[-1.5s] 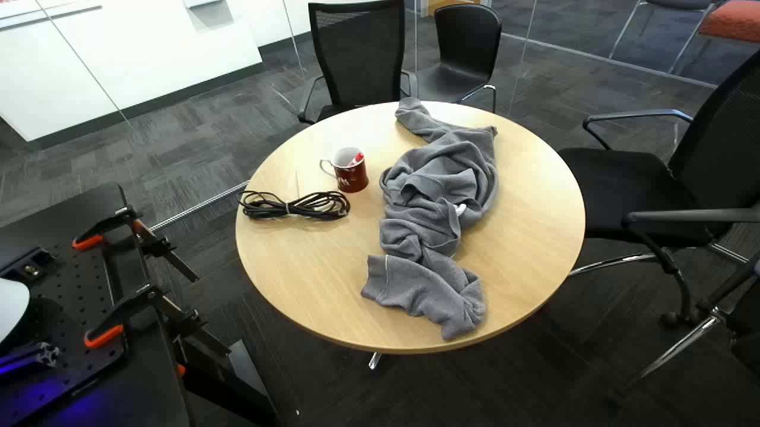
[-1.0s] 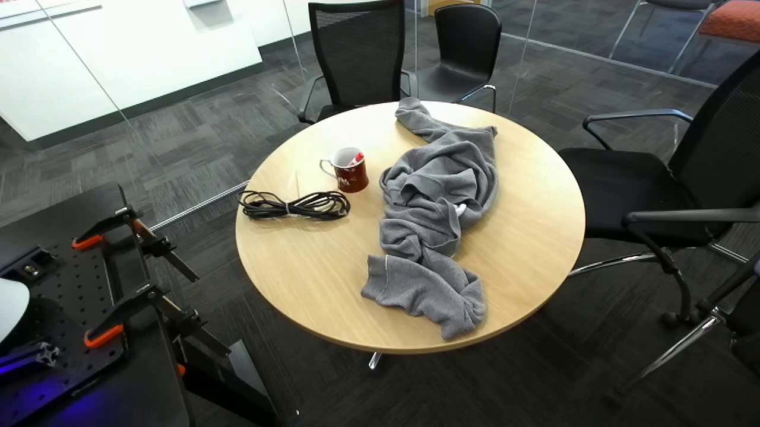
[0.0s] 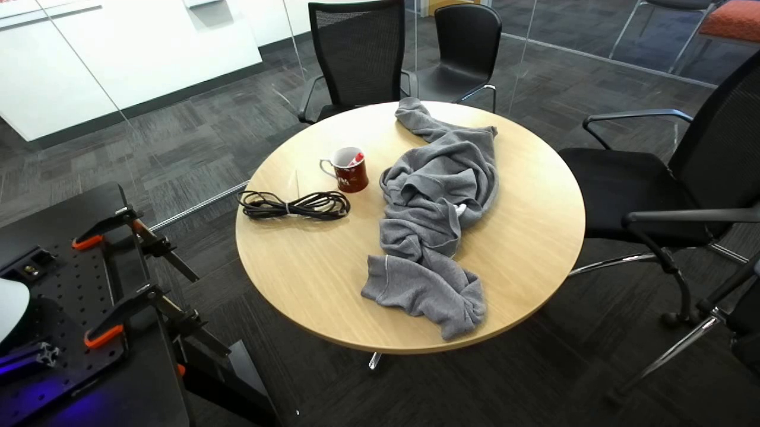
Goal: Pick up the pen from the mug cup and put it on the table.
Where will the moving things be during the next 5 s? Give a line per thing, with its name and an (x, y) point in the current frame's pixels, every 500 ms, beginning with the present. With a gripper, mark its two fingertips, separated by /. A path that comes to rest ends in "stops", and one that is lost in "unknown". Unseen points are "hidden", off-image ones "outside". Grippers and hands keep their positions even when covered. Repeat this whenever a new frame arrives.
gripper: outside outside (256, 24)/(249, 3) (286, 60)/(287, 40) (312, 89)/(314, 67) (316, 117)/(322, 96) (316, 134)/(325, 113) (316, 135)/(326, 113) (318, 144)/(327, 123) (328, 156)/(337, 136) (337, 155)/(341, 144)

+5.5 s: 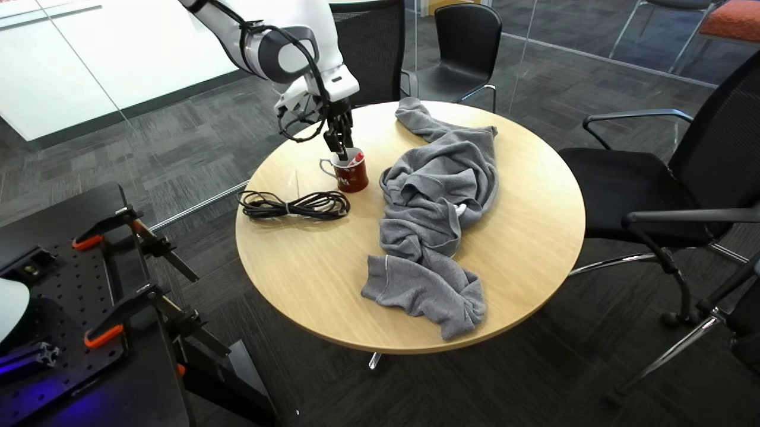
red and white marker pen: (353, 168) (353, 168) (353, 168) (353, 168) (354, 165) (352, 160) (344, 149) (332, 138) (328, 141) (323, 152) (325, 157)
gripper: (345, 159)/(350, 147) (351, 162)/(355, 151) (356, 161)/(360, 150) (360, 159)/(362, 151) (362, 156)/(363, 151) (362, 150)/(363, 146) (352, 141)/(353, 136) (336, 129)/(339, 123) (330, 129)/(333, 124) (331, 139)/(333, 135) (332, 141)/(333, 136)

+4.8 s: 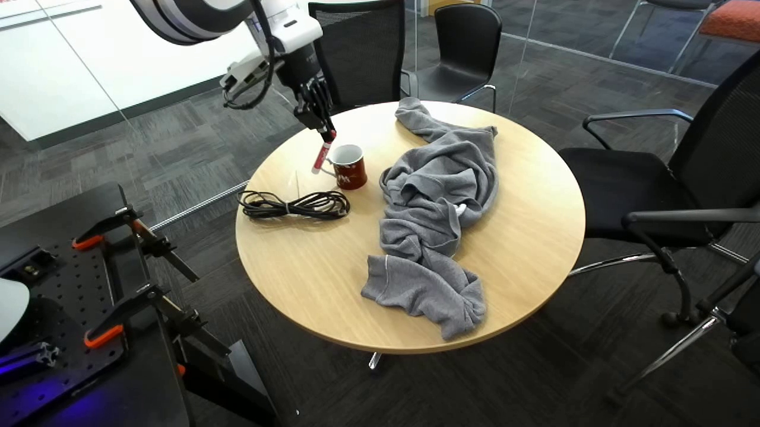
red and white marker pen: (323, 153) (329, 163) (327, 182) (327, 194) (325, 205) (330, 219) (333, 229) (335, 231) stops
gripper: (331, 139)/(333, 134) (337, 146)/(337, 142) (340, 161)/(337, 158) (339, 175)/(335, 173) (338, 182)/(334, 180) (344, 199)/(339, 197) (349, 211)/(344, 208) (351, 217)/(346, 214) (353, 218)/(349, 215) (360, 221)/(347, 213) (367, 216)/(344, 203)

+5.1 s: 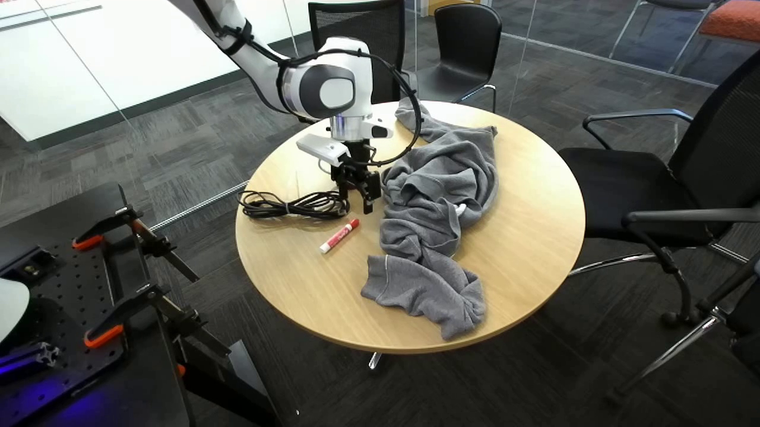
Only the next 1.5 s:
gripper: (368, 212)/(345, 200) (361, 198)/(339, 185) (343, 183)/(322, 171) (322, 173)/(305, 165)

